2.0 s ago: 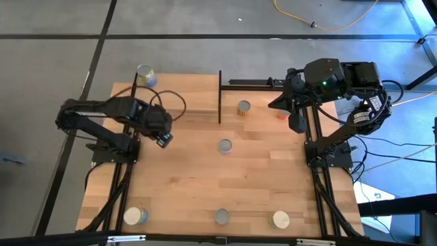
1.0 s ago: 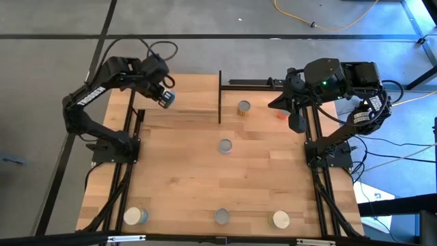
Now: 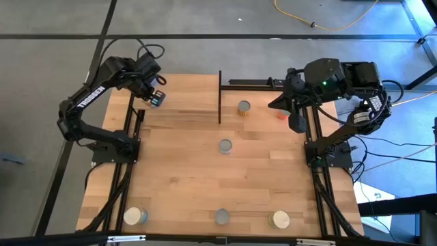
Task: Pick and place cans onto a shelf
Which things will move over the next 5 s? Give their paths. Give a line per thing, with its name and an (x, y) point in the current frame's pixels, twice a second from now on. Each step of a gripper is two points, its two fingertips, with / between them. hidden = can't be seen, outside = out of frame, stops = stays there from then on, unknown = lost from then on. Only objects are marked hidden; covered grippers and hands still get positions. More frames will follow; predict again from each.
can with teal label: (152, 96) (149, 96) (147, 96) (144, 97) (141, 98) (141, 98) (141, 98) (141, 98) hidden hidden hidden
robot's left gripper: (150, 96)/(150, 96) (147, 93)/(147, 93) (146, 93)/(146, 93) (146, 97)/(146, 97) (146, 96)/(147, 96) (145, 95)/(147, 96) (144, 94)/(146, 95) (146, 89)/(148, 90) (157, 100)/(157, 100) (154, 109)/(154, 109) (149, 105)/(149, 105)

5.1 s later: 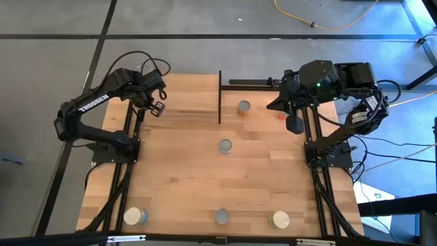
robot's left gripper: (148, 105)/(148, 105) (142, 100)/(142, 100) (152, 100)/(152, 100) (155, 119)/(155, 119) (140, 140)/(140, 141) (135, 136)/(135, 136) (139, 154)/(139, 154) (146, 176)/(146, 176) (140, 194)/(140, 194) (138, 198)/(139, 200) (139, 210)/(142, 211)
robot's right gripper: (267, 108)/(267, 108) (267, 108)/(267, 108) (267, 108)/(267, 107) (269, 112)/(269, 111) (271, 126)/(271, 126) (283, 133)/(283, 133) (290, 143)/(290, 142) (289, 144)/(289, 144) (292, 140)/(292, 139) stops

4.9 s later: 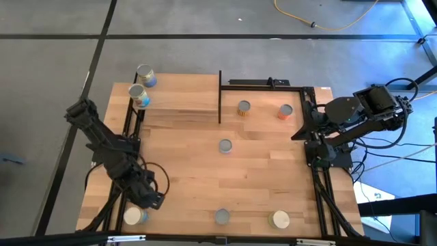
robot's left gripper: (141, 206)/(144, 207) (138, 218)/(141, 219) (138, 219)/(141, 220) (140, 218)/(143, 219) (137, 220)/(140, 221) (134, 220)/(134, 220) (141, 207)/(141, 207) (160, 169)/(160, 169) (174, 157)/(174, 157) (181, 159)/(181, 159) (183, 159)/(183, 161)

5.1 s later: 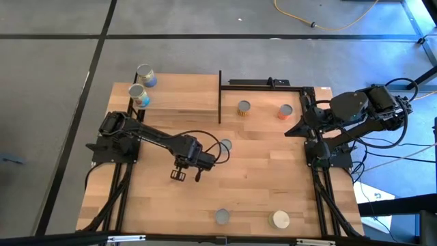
robot's left gripper: (183, 159)/(183, 161) (187, 156)/(186, 158) (187, 146)/(187, 148) (172, 149)/(172, 152) (166, 151)/(166, 153) (163, 153)/(163, 156) stops
robot's right gripper: (285, 136)/(285, 136) (284, 135)/(284, 135) (255, 137)/(255, 136) (219, 139)/(219, 138) (203, 148)/(203, 148) (196, 158)/(194, 154) (193, 162)/(191, 157) (192, 164)/(190, 160) (192, 160)/(190, 155) (191, 155)/(190, 153) (190, 153)/(190, 153)

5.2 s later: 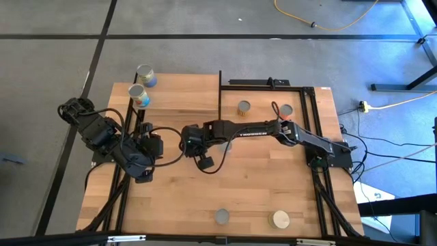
tall can with white top: hidden hidden (198, 119) (204, 102) (206, 97) stops
robot's left gripper: (162, 155)/(162, 158) (162, 155)/(162, 158) (163, 153)/(163, 156) (164, 151)/(164, 154) (164, 151)/(165, 153) (165, 149)/(165, 152) (165, 149)/(165, 152) (165, 150)/(165, 152) (165, 150)/(165, 153) (165, 149)/(165, 152) (181, 127)/(182, 129)
robot's right gripper: (192, 152)/(192, 152) (195, 148)/(195, 148) (198, 120)/(198, 120) (203, 102)/(203, 102) (206, 96)/(206, 96) (207, 97)/(207, 97) (207, 97)/(207, 96) (206, 97)/(207, 97) (206, 98)/(207, 95) (205, 100)/(205, 97) (229, 96)/(229, 96)

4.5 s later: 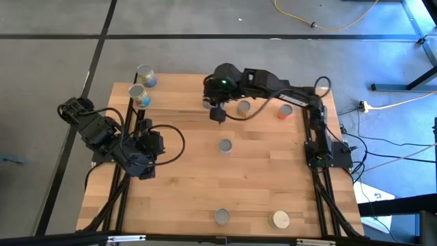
robot's left gripper: (165, 149)/(165, 152) (181, 127)/(182, 129) (202, 108)/(202, 109) (217, 114)/(217, 114) (223, 102)/(223, 102) (220, 94)/(220, 94) (220, 99)/(220, 99) (217, 100)/(217, 100) (209, 95)/(209, 95) (208, 92)/(208, 92) (214, 84)/(214, 84)
robot's right gripper: (205, 100)/(205, 97) (229, 96)/(229, 96) (253, 89)/(253, 89) (272, 84)/(272, 83) (276, 82)/(276, 81) (282, 72)/(282, 71) stops

